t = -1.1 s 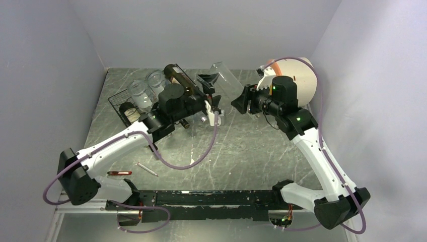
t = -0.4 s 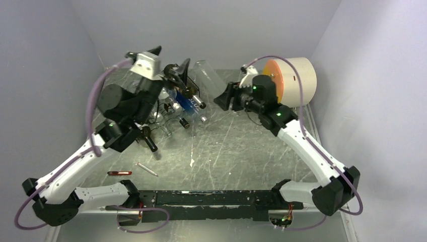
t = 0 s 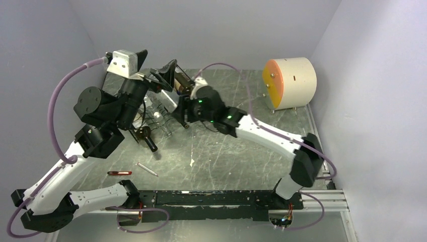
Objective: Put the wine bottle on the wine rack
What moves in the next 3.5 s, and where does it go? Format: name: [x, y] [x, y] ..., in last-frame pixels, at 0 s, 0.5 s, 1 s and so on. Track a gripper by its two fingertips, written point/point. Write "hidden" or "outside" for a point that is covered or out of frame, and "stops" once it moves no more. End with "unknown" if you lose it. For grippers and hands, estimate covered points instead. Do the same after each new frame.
clear glass wine bottle: [165, 99] [132, 106] [130, 110] [131, 113] [133, 116] stops
robot's left gripper: [148, 50]/[176, 59] [119, 60]/[147, 66] [116, 68]/[144, 73] [117, 71]/[146, 76] [121, 72]/[149, 77] [121, 73]/[150, 80] [109, 87]/[137, 92] [88, 92]/[116, 96]
robot's right gripper: [173, 114]/[184, 111] [130, 118]/[142, 115] [130, 124]/[142, 121] [130, 126]/[142, 122] [126, 117]/[142, 114] [126, 115]/[143, 112] [179, 116]/[198, 114] [248, 107]/[269, 112]

